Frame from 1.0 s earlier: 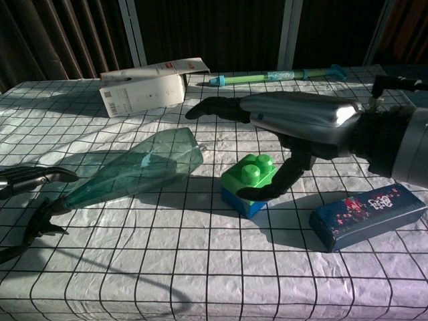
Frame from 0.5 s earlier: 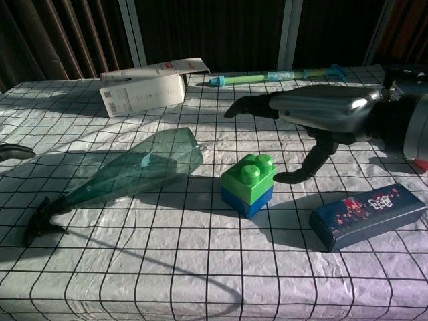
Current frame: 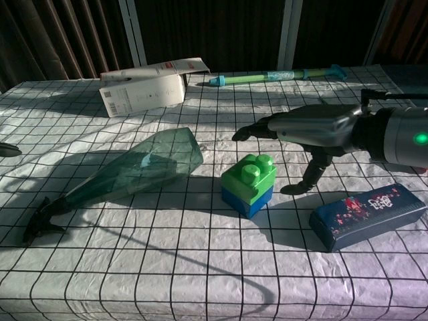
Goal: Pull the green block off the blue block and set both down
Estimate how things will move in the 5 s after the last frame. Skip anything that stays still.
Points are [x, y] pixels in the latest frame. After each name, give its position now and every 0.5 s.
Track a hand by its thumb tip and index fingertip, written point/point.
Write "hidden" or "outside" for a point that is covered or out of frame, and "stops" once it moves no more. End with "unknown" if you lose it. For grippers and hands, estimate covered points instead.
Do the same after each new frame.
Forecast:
green block: [249, 178] [249, 178] [250, 175] [245, 143] [209, 46] [128, 19] [104, 23] [99, 28] [107, 33] [114, 25] [124, 16]
blue block: [247, 195] [247, 195] [248, 192] [236, 161] [191, 70] [105, 45] [82, 49] [79, 56] [80, 51] [72, 41] [64, 37]
left robot hand: [0, 217]/[21, 152] [0, 217]/[19, 153] [0, 216]/[15, 153] [0, 208]/[16, 145] [9, 184]/[39, 111] [69, 114]/[67, 69] [86, 90]/[69, 52] [87, 87]/[68, 47] [80, 79]/[63, 43] [68, 71]/[58, 39] [58, 60]/[47, 33]
right robot hand: [281, 191]/[233, 139] [266, 193]/[229, 159] [259, 191]/[229, 164] [252, 160]/[221, 131] [213, 67]/[184, 27] [126, 36]/[118, 1] [98, 42]/[97, 0] [92, 49]/[94, 1] [102, 51]/[101, 3] [107, 43]/[108, 0] [115, 29]/[117, 0]

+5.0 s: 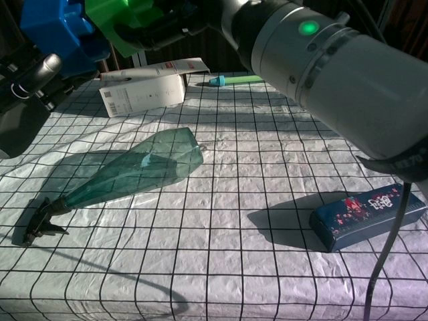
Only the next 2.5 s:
green block: [124, 16] [187, 0] [274, 59] [301, 123] [307, 163] [304, 178]
blue block: [64, 37] [54, 49] [32, 107] [22, 163] [54, 174] [90, 162]
left robot hand: [58, 60]/[47, 33] [29, 64]/[37, 30] [13, 122]/[22, 81] [9, 175]/[19, 138] [15, 191]/[24, 147] [11, 191]/[16, 130]
right robot hand: [115, 29]/[117, 0] [177, 0]/[181, 0] [271, 74]/[264, 38] [303, 140]/[286, 103] [324, 170]/[297, 131] [340, 171]/[305, 123]

